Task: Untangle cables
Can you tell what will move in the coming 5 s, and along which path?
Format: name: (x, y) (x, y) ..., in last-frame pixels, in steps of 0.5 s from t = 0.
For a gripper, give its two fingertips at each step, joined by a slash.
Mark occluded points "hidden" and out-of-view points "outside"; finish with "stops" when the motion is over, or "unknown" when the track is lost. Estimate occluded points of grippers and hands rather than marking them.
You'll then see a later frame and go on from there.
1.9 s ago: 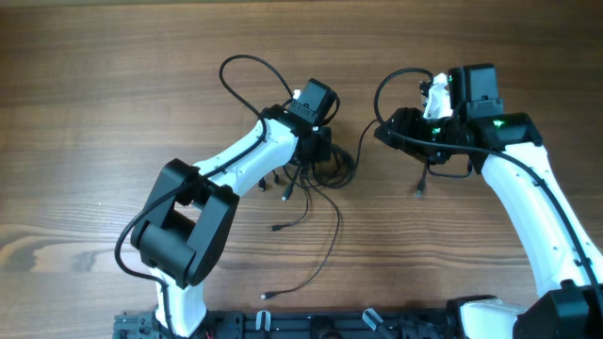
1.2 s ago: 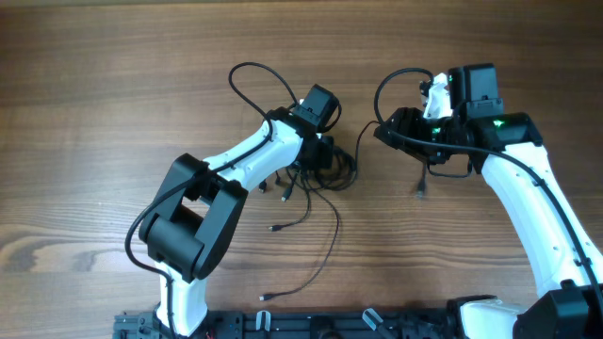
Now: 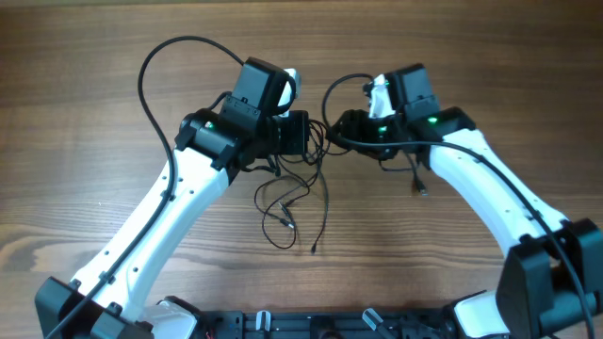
thick black cable: (334, 162) (325, 155) (282, 169) (330, 185) (345, 188) (347, 188) (342, 183) (324, 168) (317, 167) (308, 166) (298, 160)
short thin black cable: (292, 181) (290, 168) (254, 179) (285, 181) (295, 181) (296, 181) (299, 177) (295, 170) stops
long thin black cable: (300, 184) (294, 171) (255, 182) (287, 184) (297, 184) (298, 185) (300, 182) (295, 177) (292, 179) (290, 182) (293, 176)
robot's left gripper: (304, 133)/(304, 133) (278, 114)/(278, 114) (187, 128)/(187, 128) (195, 126)/(197, 125) (280, 137)/(312, 130) (362, 174)/(371, 171) (361, 148)/(361, 148) (328, 135)/(328, 135) (307, 127)/(307, 127) (307, 126)/(307, 126) (319, 124)/(319, 124)
robot's right gripper: (326, 136)/(348, 143) (316, 140)/(336, 149) (383, 138)/(400, 150) (418, 138)/(440, 154) (413, 130)/(438, 148) (428, 126)/(457, 146) (401, 138)/(431, 155) (345, 150)/(354, 141) (323, 158)/(327, 138) (290, 149)/(305, 130) (294, 115)/(316, 120)

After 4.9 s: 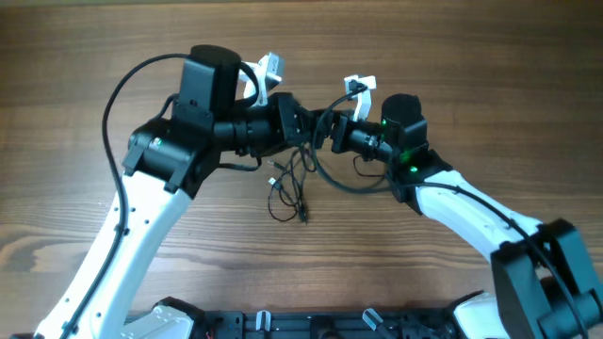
thick black cable: (303, 165) (278, 141) (221, 179) (240, 162) (244, 144) (248, 132) (254, 129) (258, 130) (239, 131) (192, 137) (180, 128)
short thin black cable: (289, 177) (305, 155) (221, 205) (235, 195) (240, 188) (240, 188) (241, 189) (244, 189) (280, 177) (355, 153) (415, 136)
long thin black cable: (289, 184) (307, 146) (207, 207) (218, 192) (220, 180) (218, 176) (218, 174) (221, 171) (256, 148) (324, 107) (379, 74)
robot's left gripper: (321, 124)/(321, 123) (243, 117)/(243, 117) (216, 111)/(216, 111) (259, 108)/(259, 108) (242, 59)/(242, 59) (246, 36)/(246, 36) (266, 32)/(266, 32) (268, 33)/(268, 33) (267, 33)/(267, 33) (155, 47)/(155, 47) (221, 64)/(221, 64)
robot's right gripper: (292, 117)/(314, 118) (361, 101)/(380, 125) (369, 119)/(389, 129) (287, 165)/(309, 148) (258, 184)/(287, 166) (266, 178)/(297, 173) (227, 194)/(256, 168) (210, 209)/(233, 173) (291, 146)/(299, 142) (419, 116)/(431, 120) (388, 118)/(424, 133)

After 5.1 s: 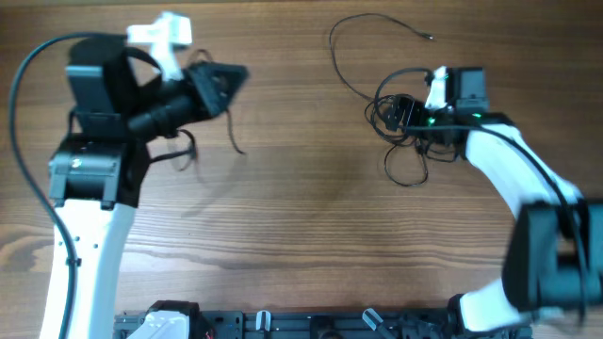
thick black cable: (205, 115) (283, 146) (307, 168) (296, 157) (283, 137) (281, 132) (298, 128) (387, 113) (546, 94) hidden (577, 181)
robot's left gripper: (247, 72)/(247, 72) (307, 126)/(307, 126) (312, 148)/(312, 148) (306, 111)/(306, 111) (291, 76)/(291, 76) (282, 74)/(282, 74) (240, 101)/(280, 85) (208, 133)/(253, 111) stops
robot's right gripper: (384, 112)/(419, 122) (360, 122)/(381, 96) (328, 154)/(322, 114) (310, 182)/(293, 145) (292, 193)/(276, 156) (283, 175)/(281, 170) (281, 155)/(282, 155) (356, 114)/(357, 114) (566, 60)/(566, 61) outside (587, 145)/outside

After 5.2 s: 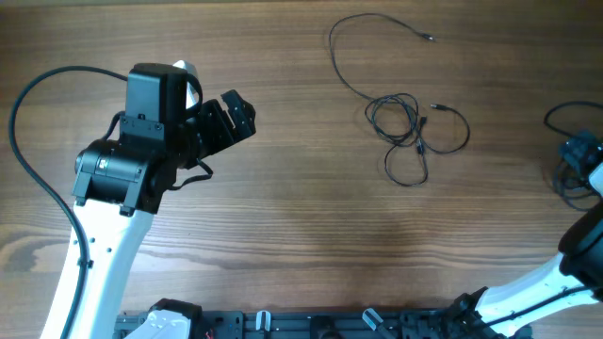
short thin black cable: (418, 139) (418, 139) (418, 139) (417, 139) (375, 164) (321, 182) (323, 163) (324, 162) (324, 163) (327, 160) (352, 149)
long thin black cable: (379, 75) (379, 75) (379, 75) (379, 75) (354, 100) (311, 135) (313, 130) (313, 128) (313, 129) (312, 134) (292, 159)
robot's left gripper: (207, 133)/(252, 111) (207, 133)/(252, 111) (207, 133)/(252, 111) (207, 133)/(252, 111) (207, 133)/(252, 111) (207, 133)/(252, 111) (207, 126)/(252, 104) (240, 178)/(268, 149) (263, 177)/(279, 153) (276, 180)/(283, 172) (200, 216)/(200, 216)
robot's right gripper: (580, 147)/outside (600, 78)/outside (444, 63)/(470, 69) (396, 93)/(403, 94) (341, 120)/(341, 120) (293, 129)/(293, 129) (310, 117)/(310, 117) (310, 114)/(310, 113) (311, 118)/(311, 118) (311, 116)/(311, 116) (419, 85)/(419, 85)

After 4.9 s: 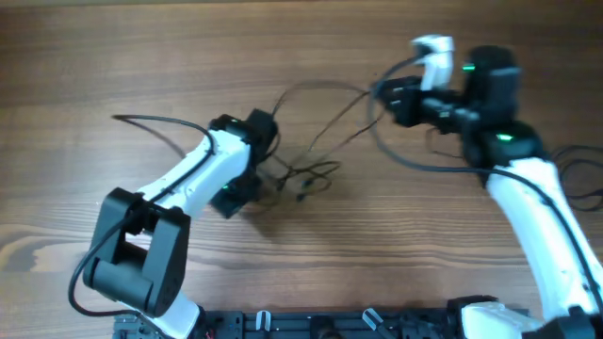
short thin black cable: (332, 146) (433, 160) (432, 171) (417, 160) (417, 158) (415, 156) (456, 106) (497, 71) (507, 43) (571, 45) (580, 42)
long thin black cable: (300, 151) (264, 193) (280, 186) (287, 186) (287, 187) (287, 187) (261, 187) (243, 181) (313, 171) (329, 171) (330, 172)
robot's left gripper: (228, 208)/(228, 208) (141, 228)/(141, 228) (157, 201)/(157, 201) (180, 188)/(180, 188) (180, 188)/(180, 188) (177, 190)/(177, 190) (125, 224)/(125, 224) (124, 217)/(124, 217) (233, 157)/(233, 157) (245, 173)/(282, 162) (243, 173)/(283, 162)
robot's right gripper: (379, 86)/(379, 86) (521, 118)/(522, 118) (468, 101)/(468, 101) (415, 117)/(451, 136) (409, 157)/(426, 182) (414, 173)/(415, 176) (460, 111)/(460, 111) (527, 37)/(528, 37) (538, 6)/(538, 6) outside outside

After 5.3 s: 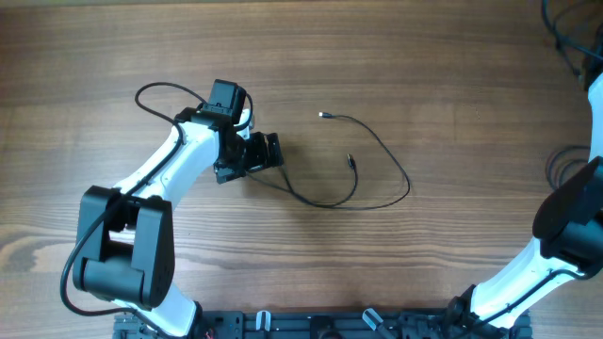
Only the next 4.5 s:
short thin black cable: (575, 38) (564, 44) (562, 52) (569, 55) stops
robot's left gripper: (243, 173)/(283, 162) (243, 173)/(283, 162) (243, 173)/(283, 162) (243, 173)/(283, 162) (243, 173)/(283, 162) (243, 173)/(283, 162) (243, 173)/(283, 162) (245, 166)/(284, 155) (229, 163)/(268, 148) (156, 173)/(208, 160)
robot's right gripper: outside outside (564, 43)/(599, 69) (575, 39)/outside (475, 47)/(506, 77) (391, 103)/(423, 135) (413, 133)/(455, 171) (336, 175)/(370, 213) (325, 178)/(355, 216) (273, 178)/(314, 168)

